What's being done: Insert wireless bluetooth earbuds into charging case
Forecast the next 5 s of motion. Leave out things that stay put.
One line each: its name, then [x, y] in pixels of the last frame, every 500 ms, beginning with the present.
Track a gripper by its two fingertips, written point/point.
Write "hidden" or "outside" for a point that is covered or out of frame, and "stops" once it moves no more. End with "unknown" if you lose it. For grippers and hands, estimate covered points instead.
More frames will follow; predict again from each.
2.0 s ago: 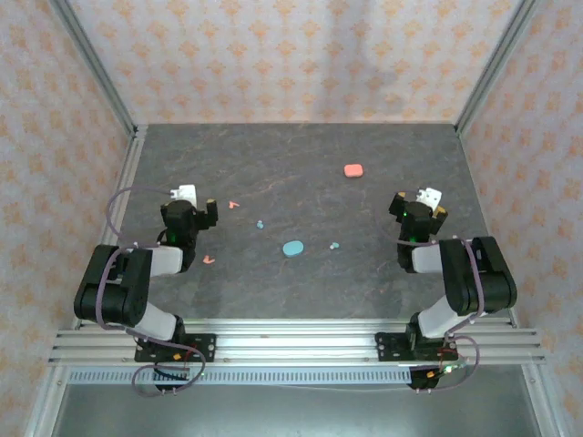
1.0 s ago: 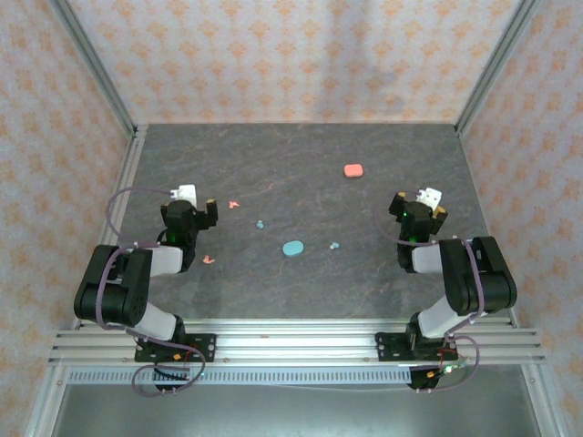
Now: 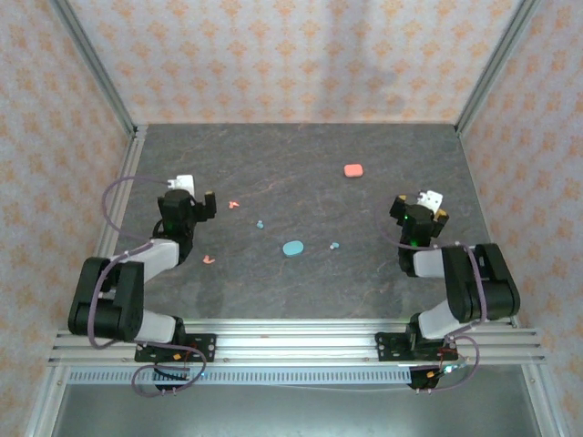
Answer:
blue earbud charging case: [292, 249] [292, 249] [292, 249] [292, 249] [292, 249] [294, 249] [298, 248] [304, 246] [310, 242] [313, 235] [314, 227]
robot's left gripper: [174, 194]/[207, 193] [226, 177]/[257, 188] [285, 230]/[295, 262] [288, 242]/[296, 266] [285, 236]/[294, 257] [285, 246]/[290, 261] [290, 248]/[293, 258] [296, 246]/[299, 255] [304, 243]/[307, 251] [308, 242]/[310, 250] [290, 219]/[299, 236]
robot's right gripper: [404, 199]/[437, 206] [392, 178]/[424, 189] [352, 238]/[380, 251] [356, 242]/[380, 254] [360, 248]/[384, 260] [360, 249]/[383, 262] [355, 248]/[376, 261] [338, 243]/[357, 256] [322, 234]/[337, 247] [312, 235]/[319, 241] [315, 226]/[318, 229]

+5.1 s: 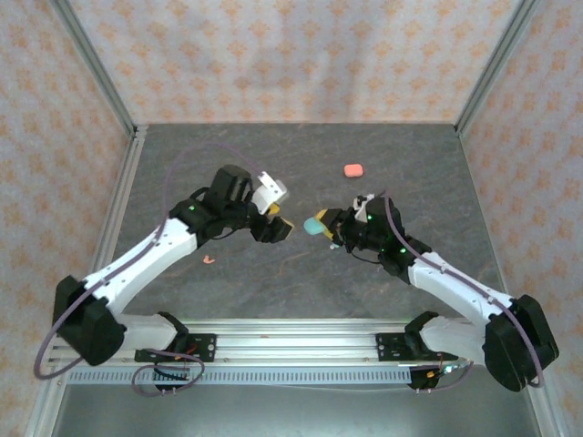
blue earbud charging case: [314, 226] [317, 218] [308, 213] [300, 200] [296, 184] [295, 184] [295, 183] [293, 185] [290, 194] [280, 201] [277, 205]
robot's left gripper: [280, 210]/[292, 227] [258, 197]/[278, 211] [287, 196]/[300, 209] [287, 178]/[297, 187] [286, 181]/[294, 191] [291, 181]/[296, 189] [295, 183]/[300, 193] [297, 184]/[300, 191] [291, 194]/[295, 201] [279, 203]/[282, 212] [276, 205]/[279, 214]
robot's right gripper: [316, 220]/[319, 223] [323, 209]/[325, 213] [310, 210]/[312, 215] [301, 181]/[301, 187] [298, 180]/[298, 185] [296, 180]/[296, 185] [295, 182]/[295, 187] [295, 177]/[296, 187] [313, 172]/[324, 175] [286, 214]/[301, 200] [287, 210]/[303, 196]

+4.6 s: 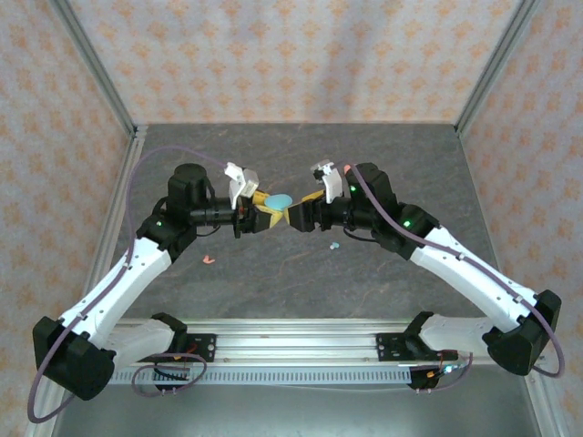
blue earbud charging case: [278, 202] [277, 206] [278, 211] [279, 214] [279, 215] [280, 216] [279, 215] [279, 213] [278, 208] [278, 210] [280, 218]
robot's left gripper: [278, 204]/[281, 213] [275, 205]/[278, 214] [277, 212]/[280, 221] [281, 214]/[282, 224] [280, 220]/[281, 228] [281, 219]/[281, 228] [280, 219]/[281, 228] [279, 216]/[281, 224] [277, 210]/[280, 218] [279, 216]/[282, 224] [278, 219]/[280, 227]
robot's right gripper: [286, 214]/[301, 200] [287, 209]/[304, 195] [287, 201]/[305, 190] [284, 215]/[297, 198] [283, 220]/[298, 200] [284, 226]/[299, 204] [282, 228]/[296, 206] [285, 220]/[299, 203] [285, 213]/[299, 198] [292, 193]/[309, 182] [300, 188]/[319, 180]

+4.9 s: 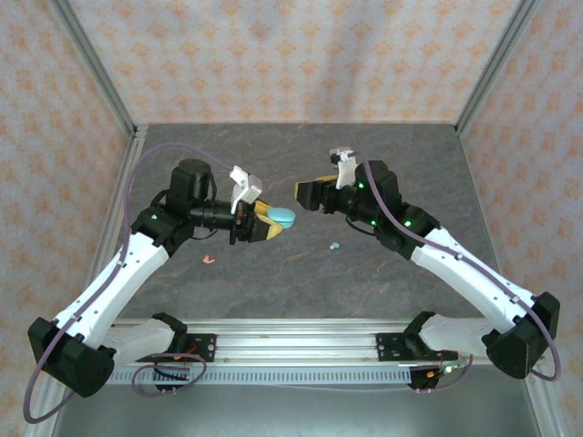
robot's left gripper: [279, 219]/[281, 227] [272, 218]/[274, 226] [271, 221]/[273, 228] [272, 221]/[273, 229] [272, 220]/[273, 228] [270, 221]/[272, 229] [271, 225]/[272, 233] [270, 226]/[271, 234] [257, 212]/[266, 239] [265, 214]/[272, 238] [274, 221]/[278, 243]
robot's right gripper: [296, 188]/[315, 179] [296, 202]/[316, 192] [281, 223]/[299, 203] [284, 226]/[301, 201] [275, 234]/[292, 206] [273, 222]/[291, 196] [266, 218]/[275, 202] [271, 213]/[272, 209] [277, 211]/[278, 208] stops

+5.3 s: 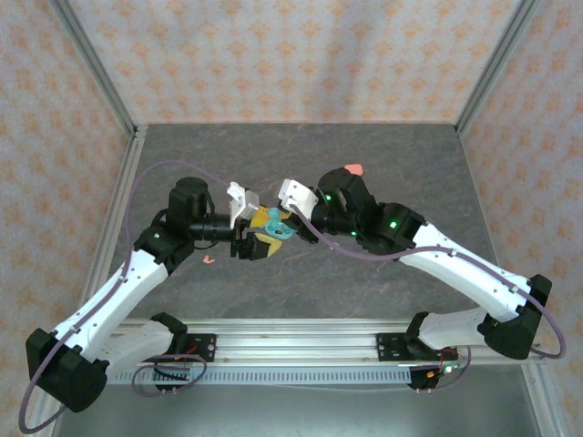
blue earbud charging case: [279, 224] [280, 223] [279, 224] [277, 221] [265, 220] [255, 231] stops
robot's left gripper: [278, 220]/[281, 243] [281, 226]/[283, 235] [281, 226]/[282, 236] [279, 225]/[281, 234] [264, 224]/[267, 232] [254, 233]/[257, 242] stops
robot's right gripper: [280, 214]/[281, 211] [280, 215]/[281, 211] [278, 220]/[283, 206] [279, 220]/[287, 200] [297, 175]/[312, 165] [283, 197]/[298, 195] [254, 223]/[264, 221] [255, 225]/[266, 222] [258, 226]/[264, 223] [286, 240]/[288, 239] [310, 260]/[312, 256]

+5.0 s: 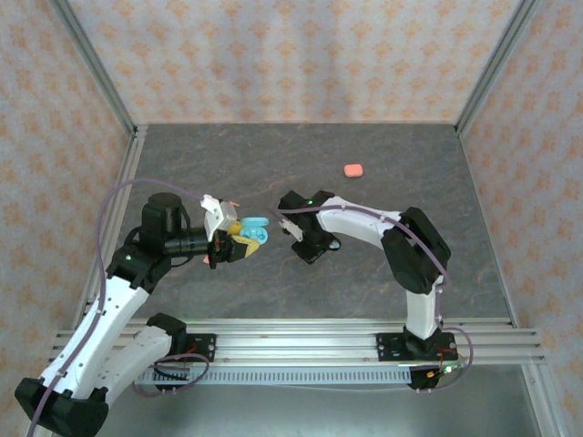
robot's right gripper: [310, 260]/[312, 256] [313, 264]/[319, 255] [308, 251]/[320, 245] [313, 267]/[322, 270] [309, 262]/[317, 267] [316, 257]/[325, 262] [311, 251]/[320, 255] [303, 239]/[312, 241] [317, 255]/[326, 259] [312, 255]/[320, 258] [313, 254]/[316, 256]

